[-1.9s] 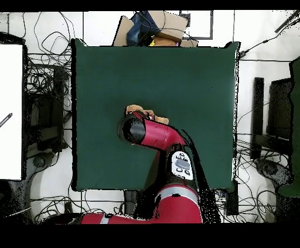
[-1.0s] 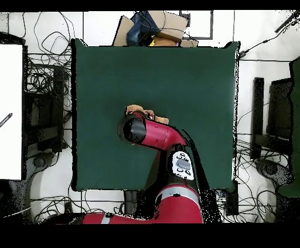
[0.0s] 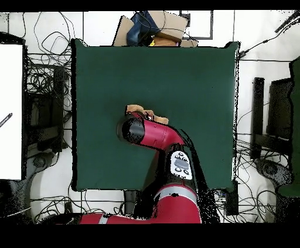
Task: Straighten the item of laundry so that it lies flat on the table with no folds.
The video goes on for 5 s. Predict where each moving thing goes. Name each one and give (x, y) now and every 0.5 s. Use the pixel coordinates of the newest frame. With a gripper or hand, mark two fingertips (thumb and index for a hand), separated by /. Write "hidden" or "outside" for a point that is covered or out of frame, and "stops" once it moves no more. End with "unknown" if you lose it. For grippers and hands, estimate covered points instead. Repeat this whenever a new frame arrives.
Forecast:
tan towel: (146, 123) (148, 122) (148, 122) (147, 121) (146, 123) (146, 125) (145, 126) (143, 125) (142, 125) (139, 126) (136, 130)
gripper: (142, 115)/(143, 115) (146, 115)/(146, 115) (146, 114)/(146, 114) (144, 112)/(144, 112) (142, 117)/(142, 117) (142, 124)/(142, 124) (141, 126)/(141, 126) (141, 122)/(141, 122) (140, 123)/(140, 123) (136, 124)/(136, 124) (132, 131)/(132, 131)

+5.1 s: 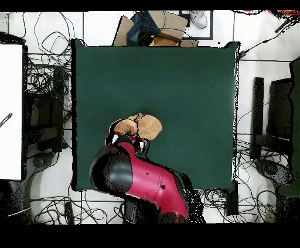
tan towel: (135, 131) (134, 132) (137, 135) (141, 138) (147, 139) (150, 139) (153, 139) (154, 141) (151, 142) (147, 143) (150, 143)
human hand: outside (253, 52)/(250, 58) (269, 79)/(265, 84) outside outside outside outside outside outside outside outside
gripper: (132, 132)/(132, 132) (132, 133)/(132, 133) (136, 137)/(136, 137) (141, 140)/(141, 140) (152, 138)/(152, 138) (156, 138)/(156, 138) (161, 138)/(161, 138) (162, 142)/(162, 142) (157, 143)/(157, 143) (146, 144)/(146, 144) (151, 143)/(151, 143)

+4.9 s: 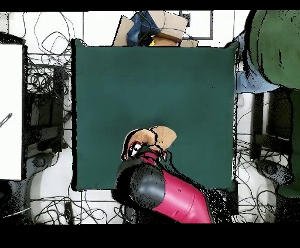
tan towel: (149, 143) (152, 141) (151, 129) (150, 119) (148, 110) (148, 97) (150, 86) (151, 81) (150, 79) stops
gripper: (151, 144)/(151, 144) (154, 136)/(154, 136) (156, 120)/(156, 120) (154, 108)/(154, 108) (154, 95)/(154, 95) (159, 79)/(159, 79) (158, 64)/(158, 64) (160, 61)/(161, 62) (157, 58)/(168, 62) (158, 56)/(169, 60) (159, 56)/(170, 60)

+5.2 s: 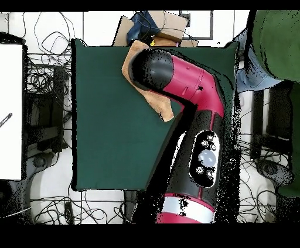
gripper: (158, 56)/(169, 60) (157, 59)/(168, 63) (158, 63)/(168, 66) (160, 63)/(171, 67) (160, 64)/(171, 68) (159, 71)/(169, 74) (159, 74)/(169, 77) stops

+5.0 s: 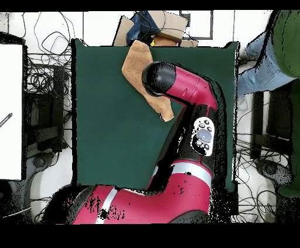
gripper: (161, 75)/(170, 78) (159, 75)/(168, 78) (155, 77)/(165, 80) (154, 78)/(163, 80) (157, 81)/(166, 83) (157, 88)/(166, 90) (154, 93)/(164, 94) (153, 94)/(163, 95) (156, 91)/(166, 93) stops

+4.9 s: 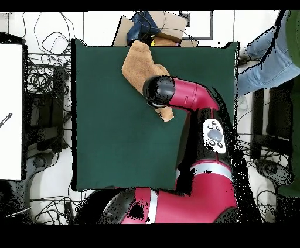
gripper: (156, 90)/(166, 91) (157, 93)/(166, 94) (158, 95)/(167, 96) (159, 96)/(168, 97) (162, 99)/(171, 101) (162, 100)/(171, 101) (162, 98)/(171, 99) (163, 98)/(163, 98) (159, 98)/(159, 98) (158, 99)/(158, 99) (157, 101)/(157, 101)

